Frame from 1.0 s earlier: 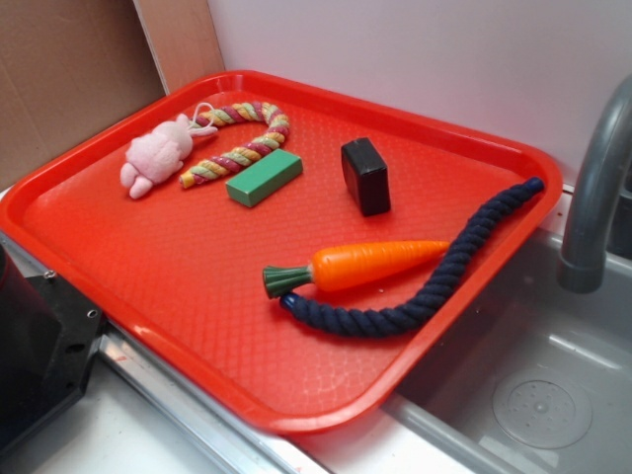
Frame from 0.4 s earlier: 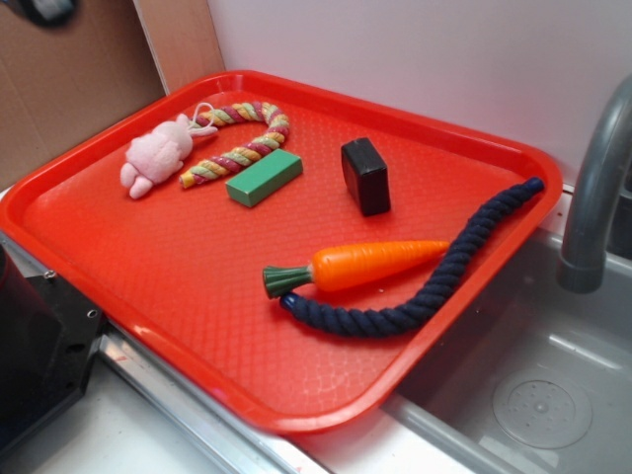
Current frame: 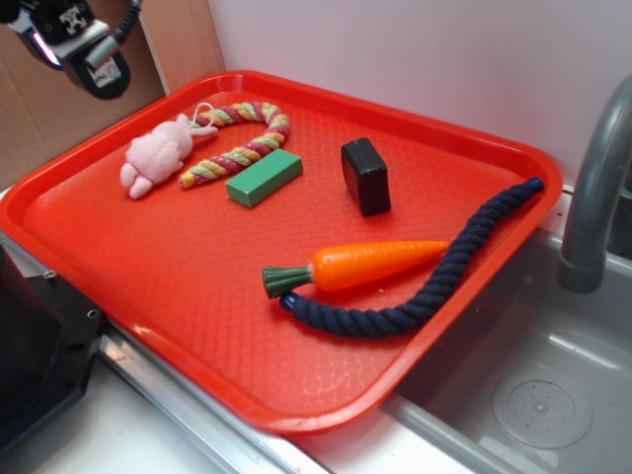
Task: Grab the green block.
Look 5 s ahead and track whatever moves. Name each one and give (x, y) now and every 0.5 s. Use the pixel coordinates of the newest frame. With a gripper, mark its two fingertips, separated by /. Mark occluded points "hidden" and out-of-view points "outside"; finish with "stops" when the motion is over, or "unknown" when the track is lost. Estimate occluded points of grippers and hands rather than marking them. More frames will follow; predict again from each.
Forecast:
robot's right gripper: (85, 64)/(124, 84) (85, 63)/(125, 83) (148, 89)/(188, 105) (210, 143)/(248, 161) (240, 181)/(282, 206) (259, 180)/(303, 207) (245, 178)/(286, 210) (228, 182)/(269, 212) (211, 166)/(274, 163) (227, 173)/(294, 164) (244, 187)/(312, 188)

